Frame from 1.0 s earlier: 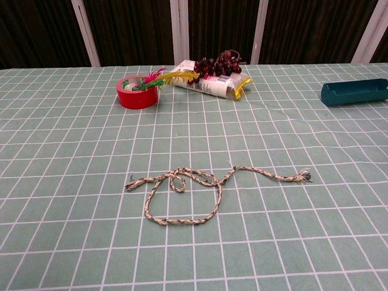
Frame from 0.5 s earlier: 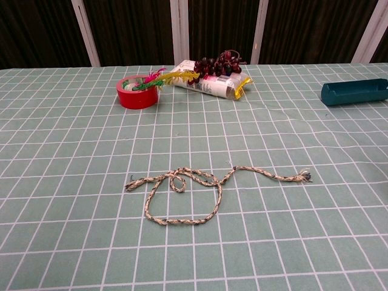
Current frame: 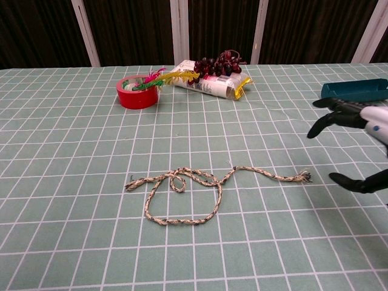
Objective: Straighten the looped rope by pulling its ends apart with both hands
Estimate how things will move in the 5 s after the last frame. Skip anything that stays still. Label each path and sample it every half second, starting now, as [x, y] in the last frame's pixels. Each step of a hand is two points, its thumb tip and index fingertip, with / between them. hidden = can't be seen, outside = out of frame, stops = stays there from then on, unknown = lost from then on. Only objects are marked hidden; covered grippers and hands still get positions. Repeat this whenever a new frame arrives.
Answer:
braided beige rope: [205, 188] [205, 188] [205, 188] [205, 188] [206, 188] [206, 188] [206, 187] [211, 186] [214, 186] [218, 185] [220, 184]
left robot hand: outside outside outside outside outside outside [76, 162]/[95, 130] [114, 177]/[126, 154] [135, 184]/[142, 168] [144, 184]/[149, 174] [149, 184]/[151, 177]
right robot hand: [330, 175]/[309, 137] [280, 180]/[273, 164] [278, 181]/[276, 171] [280, 182]/[280, 175] [280, 182]/[283, 177] [279, 180]/[282, 175] [283, 175]/[286, 169] [291, 168]/[294, 162] [294, 163]/[297, 158] [297, 161]/[300, 156] [300, 158]/[303, 153]

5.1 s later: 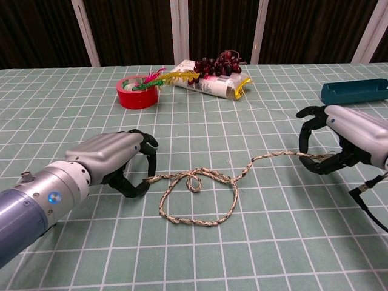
braided beige rope: [221, 184] [220, 184] [217, 175] [203, 155] [195, 144] [197, 142] [198, 142] [200, 154] [203, 158] [210, 164] [218, 173]
left robot hand: [149, 184]/[151, 177] [145, 181]/[147, 176] [120, 155]/[122, 150] [47, 116]/[50, 110] outside outside outside outside outside [0, 172]/[1, 159] [0, 176]/[2, 154]
right robot hand: [300, 158]/[304, 152] [301, 158]/[305, 153] [310, 147]/[313, 142] [344, 130]/[347, 126] [381, 121]/[384, 116] outside outside outside outside outside outside

